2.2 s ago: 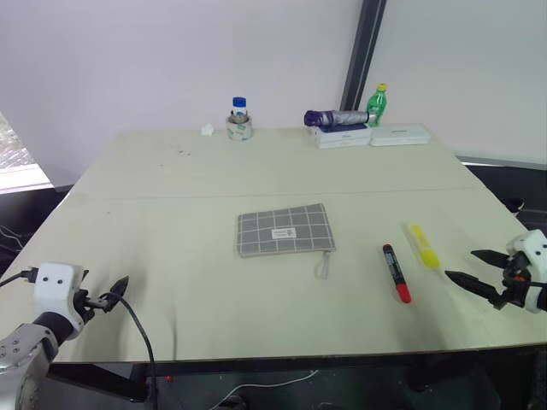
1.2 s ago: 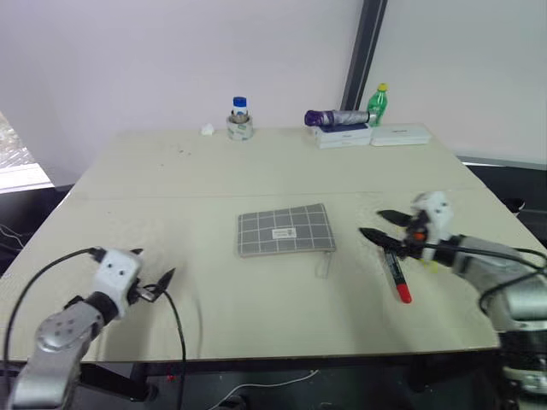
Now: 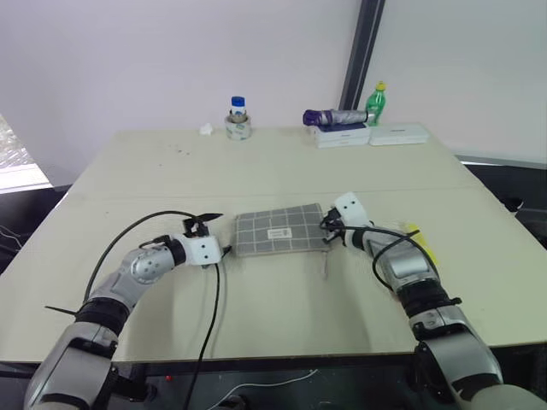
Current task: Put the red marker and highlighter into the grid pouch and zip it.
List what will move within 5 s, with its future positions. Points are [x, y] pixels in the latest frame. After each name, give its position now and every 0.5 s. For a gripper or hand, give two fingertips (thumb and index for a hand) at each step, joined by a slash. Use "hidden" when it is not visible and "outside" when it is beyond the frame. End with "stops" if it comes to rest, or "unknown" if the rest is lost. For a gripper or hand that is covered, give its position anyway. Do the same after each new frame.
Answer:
grey grid pouch: [282, 231] [263, 235] [258, 238] [248, 221] [248, 211] [256, 213] [263, 215] [270, 217] [269, 216] [277, 218] [284, 216]
left gripper: [232, 246]/[224, 214] [232, 251]/[228, 220] [230, 261]/[232, 244] [223, 242]/[221, 237] [225, 229]/[218, 226] [231, 231]/[224, 228] [235, 233]/[229, 230] [239, 235]/[233, 231] [239, 237]/[234, 233] [248, 240]/[245, 235] [256, 238]/[252, 232]
right gripper: [322, 226]/[324, 222] [306, 228]/[308, 224] [302, 229]/[304, 224] [311, 217]/[321, 207] [303, 213]/[322, 197] [278, 223]/[294, 209] [251, 236]/[260, 227] [224, 249]/[227, 244] [295, 245]/[307, 232] [368, 268]/[386, 253] [374, 268]/[387, 257]
human hand: outside outside outside [521, 211]/[498, 208] [524, 223]/[502, 211] outside outside outside outside outside outside

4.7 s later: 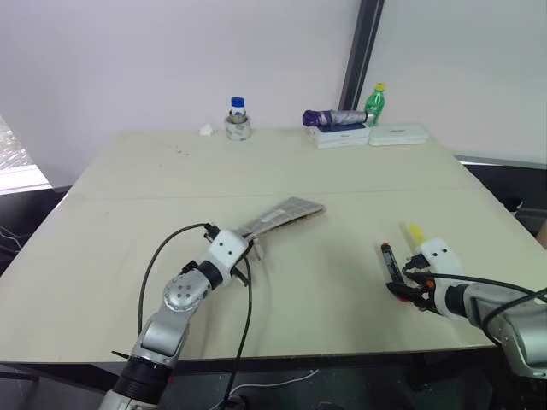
grey grid pouch: [282, 219] [286, 214] [289, 211] [291, 214] [293, 219] [299, 232] [302, 228] [304, 228] [300, 221] [298, 218] [303, 220]
red marker with black barrel: [396, 273] [373, 250] [349, 230] [349, 231] [345, 234] [325, 241] [305, 240] [305, 230] [298, 224] [296, 221] [302, 224]
yellow highlighter: [423, 246] hidden hidden hidden [423, 246] hidden hidden [423, 246] [423, 246] [407, 234] [364, 230]
left gripper: [254, 241]/[250, 235] [257, 237]/[252, 231] [259, 233]/[254, 227] [260, 237]/[256, 231] [263, 240]/[259, 234] [271, 253]/[271, 245] [275, 254]/[275, 247] [273, 243]/[270, 237] [269, 237]/[265, 232] [266, 235]/[262, 230] [270, 237]/[266, 231]
right gripper: [385, 284]/[403, 272] [366, 256]/[376, 246] [345, 233]/[350, 225] [346, 233]/[351, 225] [343, 236]/[348, 227] [323, 243]/[324, 235] [308, 245]/[310, 231] [346, 245]/[355, 209] [390, 251]/[402, 228] [402, 245]/[413, 231] [369, 242]/[377, 229]

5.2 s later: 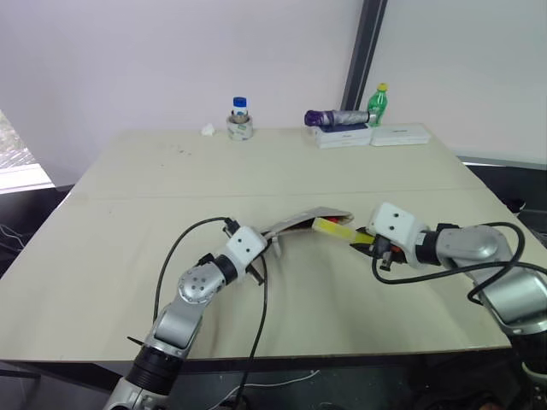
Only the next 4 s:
grey grid pouch: [307, 222] [309, 228] [312, 230] [315, 212] [317, 194] [318, 193] [307, 203] [295, 212] [293, 228]
red marker with black barrel: [306, 225] [309, 232] [312, 234] [316, 214] hidden hidden hidden hidden hidden
yellow highlighter: [344, 232] [335, 239] [322, 240] [311, 218] hidden hidden hidden hidden hidden
left gripper: [273, 238]/[269, 232] [281, 248]/[280, 241] [287, 251]/[287, 244] [285, 226]/[281, 221] [296, 213]/[292, 208] [298, 212]/[293, 207] [282, 214]/[277, 212] [266, 222]/[259, 219] [240, 247]/[223, 235]
right gripper: [350, 244]/[356, 230] [341, 249]/[346, 234] [332, 251]/[338, 231] [331, 234]/[347, 197] [299, 223]/[323, 196] [297, 220]/[309, 207] [340, 195]/[343, 191] [361, 204]/[373, 192] [357, 233]/[378, 210]

